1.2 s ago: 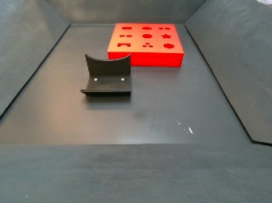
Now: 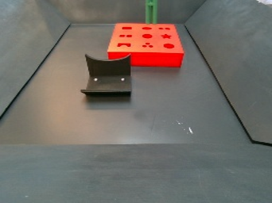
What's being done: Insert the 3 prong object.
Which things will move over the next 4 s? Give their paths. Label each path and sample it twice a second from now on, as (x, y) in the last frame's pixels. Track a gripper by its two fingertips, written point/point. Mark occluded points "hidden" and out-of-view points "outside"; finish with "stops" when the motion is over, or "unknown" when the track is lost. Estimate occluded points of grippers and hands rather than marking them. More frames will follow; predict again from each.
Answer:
green three-prong peg: (151, 6) (149, 11) (147, 15) (148, 18) (149, 19) (149, 20) (150, 21) (150, 21) (147, 24)
robot gripper: outside outside outside (141, 3)/(156, 1) (141, 4)/(157, 2) (142, 5)/(157, 3) (143, 6)/(158, 4) (143, 6)/(159, 4) (139, 14)/(154, 11)

